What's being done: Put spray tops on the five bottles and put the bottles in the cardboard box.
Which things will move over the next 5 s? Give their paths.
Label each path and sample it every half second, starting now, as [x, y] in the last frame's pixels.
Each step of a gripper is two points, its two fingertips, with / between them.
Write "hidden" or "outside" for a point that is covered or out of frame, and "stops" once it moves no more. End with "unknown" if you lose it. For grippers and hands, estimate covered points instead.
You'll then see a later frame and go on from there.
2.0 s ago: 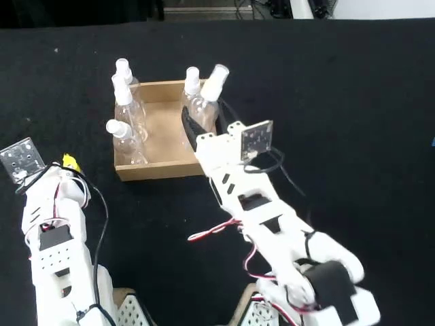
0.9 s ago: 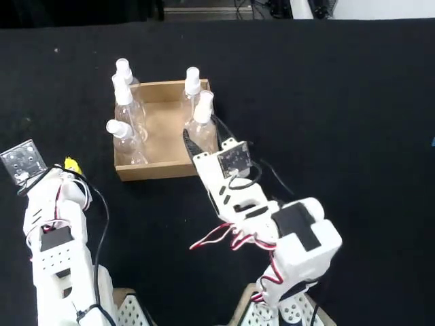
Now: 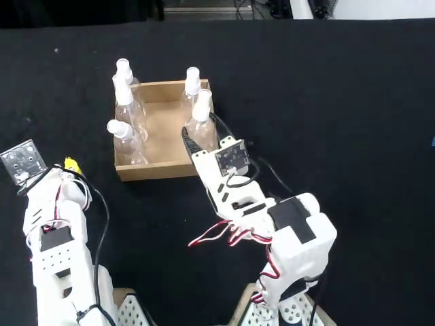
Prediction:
left gripper: [61, 161]/[67, 157] [61, 161]/[67, 157] [61, 161]/[67, 157] [61, 161]/[67, 157] [61, 161]/[67, 157] [61, 161]/[67, 157] [61, 161]/[67, 157] [60, 160]/[66, 156] [58, 160]/[64, 156] [53, 165]/[58, 162] [55, 171]/[60, 168]
right gripper: [184, 127]/[210, 112] [183, 127]/[211, 112] [183, 128]/[213, 112] [184, 129]/[217, 112] [185, 130]/[220, 111] [181, 132]/[217, 112] [182, 128]/[220, 108] [188, 124]/[228, 104] [197, 120]/[233, 103] [219, 113]/[226, 109] [252, 124]/[261, 120]

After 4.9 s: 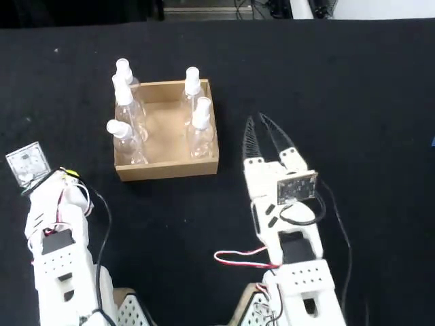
left gripper: [54, 173]/[60, 169] [57, 165]/[63, 163] [61, 158]/[66, 156] [64, 190]/[69, 188] [74, 205]/[78, 204] [83, 206]/[87, 204] stops
right gripper: [250, 116]/[260, 113] [261, 153]/[268, 151] [271, 191]/[277, 190] [278, 198]/[283, 197] [290, 203]/[296, 203] [294, 204]/[299, 204] stops

